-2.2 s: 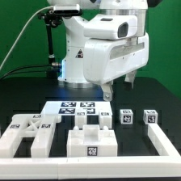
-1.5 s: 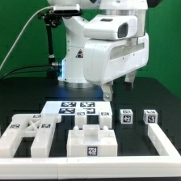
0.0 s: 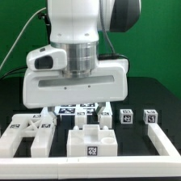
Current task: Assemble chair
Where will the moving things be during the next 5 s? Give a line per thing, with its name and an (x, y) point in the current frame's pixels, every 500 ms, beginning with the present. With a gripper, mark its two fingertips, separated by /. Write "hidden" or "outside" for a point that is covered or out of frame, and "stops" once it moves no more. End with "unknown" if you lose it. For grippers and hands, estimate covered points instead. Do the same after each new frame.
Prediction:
white chair seat: (92, 143) (94, 142) (97, 142) (104, 142) (105, 143) (125, 146) (137, 149) stops
gripper: (60, 125)/(92, 122) (63, 139)/(94, 136) (69, 141)/(88, 139) (78, 140)/(79, 140) (80, 140)/(82, 140) (108, 147)/(110, 147) (112, 149)/(113, 149) (102, 149)/(123, 148) (96, 149)/(129, 148) (90, 134)/(123, 132) (90, 116)/(120, 114)

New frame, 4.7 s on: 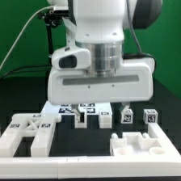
white chair leg: (105, 119) (105, 119) (105, 119) (105, 119) (105, 119) (106, 119) (106, 119) (112, 106) (121, 98) (133, 96) (145, 95)
gripper: (84, 122)/(116, 119) (90, 116)/(120, 114) (95, 109)/(122, 107) (94, 112)/(121, 110) (95, 118)/(121, 117) (97, 118)/(117, 117) (101, 118)/(112, 117) (105, 110)/(116, 109) (119, 96)/(131, 94) (136, 83)/(150, 81) (140, 85)/(154, 83)

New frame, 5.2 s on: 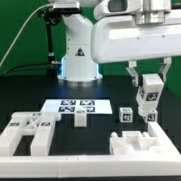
white chair leg: (149, 94) (149, 95) (149, 98) (154, 114) (160, 124) (159, 126) (159, 129) (159, 133) (159, 135) stops
gripper: (140, 85)/(154, 83) (140, 85)/(154, 83) (141, 89)/(156, 88) (146, 99)/(161, 98) (153, 113)/(168, 112) (153, 115)/(167, 114) (151, 117)/(165, 116) (151, 123)/(165, 121) (151, 125)/(165, 123) (142, 126)/(174, 123) (142, 126)/(174, 123)

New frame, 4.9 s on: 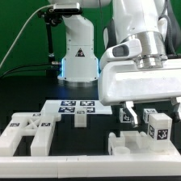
gripper: (142, 126)/(174, 123) (144, 129)/(176, 125) (141, 133)/(172, 128) (143, 127)/(175, 122) (148, 126)/(168, 123) (149, 125)/(166, 125) (154, 123)/(165, 127) (145, 122)/(171, 129) (142, 126)/(179, 127) (144, 134)/(177, 128) (152, 132)/(169, 131)

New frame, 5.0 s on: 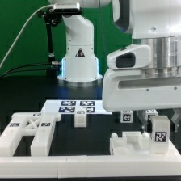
gripper: (152, 132)/(169, 131) (151, 131)/(165, 134) (151, 129)/(165, 136) (145, 129)/outside (141, 133)/(176, 130) (151, 132)/(167, 132) (155, 128)/(166, 133) (156, 127)/(169, 135) (148, 130)/outside (143, 135)/(179, 133) (152, 134)/(169, 134)

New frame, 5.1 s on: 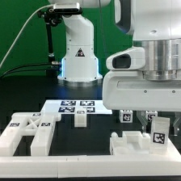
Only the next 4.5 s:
gripper: (153, 133)/(169, 134) (152, 131)/(164, 136) (156, 130)/(162, 137) (156, 128)/(163, 140) (131, 110)/(145, 120) (130, 109)/(143, 118) (99, 112)/(117, 120) (94, 109)/(121, 112) (83, 115)/(114, 115) (75, 118)/(105, 116)

